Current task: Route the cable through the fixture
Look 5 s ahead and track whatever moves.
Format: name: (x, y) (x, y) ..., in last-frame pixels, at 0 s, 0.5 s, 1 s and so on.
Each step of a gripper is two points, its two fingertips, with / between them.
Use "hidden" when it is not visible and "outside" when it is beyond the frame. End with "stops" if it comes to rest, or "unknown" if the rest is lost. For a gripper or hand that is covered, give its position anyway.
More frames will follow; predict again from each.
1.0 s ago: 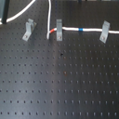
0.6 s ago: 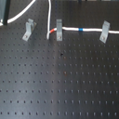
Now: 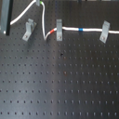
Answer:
robot gripper: (38, 5)/(39, 4) (33, 9)/(34, 7) (29, 14)/(30, 12) (25, 20)/(26, 17) (23, 23)/(23, 20) (21, 25)/(20, 23) (22, 26)/(20, 24) (22, 27)/(21, 25) (23, 28)/(21, 26) (23, 29)/(21, 27) (23, 30)/(22, 28)

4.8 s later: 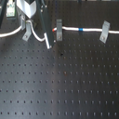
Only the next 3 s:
robot gripper: (23, 30)/(22, 27) (24, 31)/(22, 28) (24, 32)/(23, 29) (24, 33)/(24, 30) (22, 32)/(22, 29) (19, 30)/(20, 28) (17, 28)/(18, 26)

